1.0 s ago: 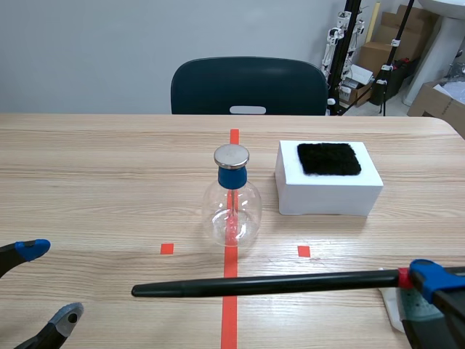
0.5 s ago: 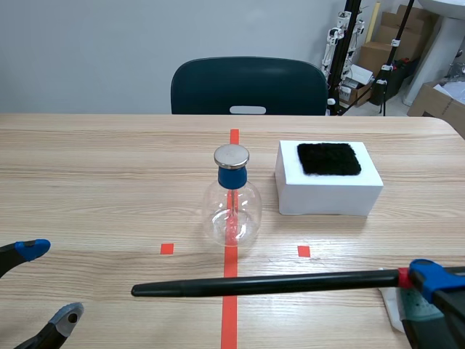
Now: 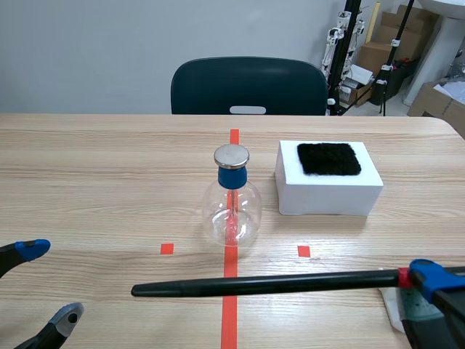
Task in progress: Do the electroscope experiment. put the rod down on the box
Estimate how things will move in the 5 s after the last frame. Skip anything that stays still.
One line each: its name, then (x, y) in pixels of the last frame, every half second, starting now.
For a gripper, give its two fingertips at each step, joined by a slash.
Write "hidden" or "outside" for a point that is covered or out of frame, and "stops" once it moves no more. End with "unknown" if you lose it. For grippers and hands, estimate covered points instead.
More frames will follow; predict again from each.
black rod with red tape: (334, 281) (354, 238) (355, 238) (356, 282) (352, 291) (354, 291) (352, 298) (355, 311) (351, 307) (353, 296) (354, 292)
robot's right gripper: (405, 283)/(413, 273) (417, 241)/(424, 231) (393, 237)/(395, 228) (398, 299)/(396, 288) (399, 302)/(397, 292) (405, 298)/(402, 287) (386, 306)/(383, 297) (382, 321)/(379, 312) (378, 317)/(375, 307) outside/(367, 275) outside/(367, 275)

